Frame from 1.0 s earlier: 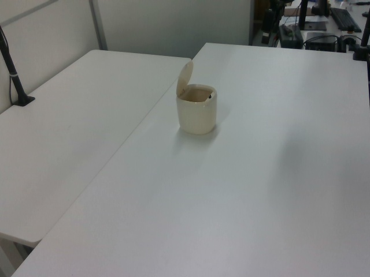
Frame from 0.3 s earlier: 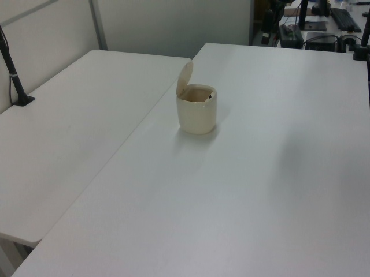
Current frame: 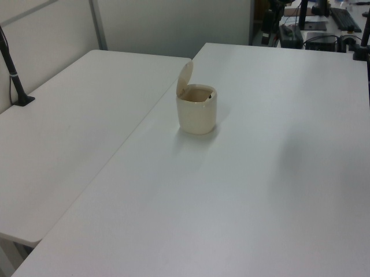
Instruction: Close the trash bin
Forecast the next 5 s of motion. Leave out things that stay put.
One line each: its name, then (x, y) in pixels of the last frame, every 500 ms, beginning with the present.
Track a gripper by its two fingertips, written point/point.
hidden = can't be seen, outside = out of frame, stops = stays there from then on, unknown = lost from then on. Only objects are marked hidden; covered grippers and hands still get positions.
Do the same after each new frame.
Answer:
gripper: (273, 34)/(265, 44) (273, 35)/(265, 45) (273, 35)/(265, 45) (257, 42)/(238, 48) (220, 47)/(197, 43) (192, 46)/(181, 39) (183, 51)/(182, 51) (182, 58)/(181, 57) (181, 63)/(181, 63) (182, 64)/(181, 64) (185, 68)/(184, 68)

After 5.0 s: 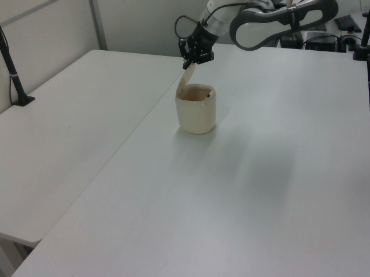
gripper: (184, 68)/(184, 68) (190, 73)/(190, 73) (198, 80)/(198, 80) (202, 92)/(202, 92) (202, 95)/(202, 95) (202, 93)/(202, 93) (221, 64)/(221, 64) (257, 45)/(247, 47) (279, 37)/(267, 46) (277, 33)/(269, 43) unknown

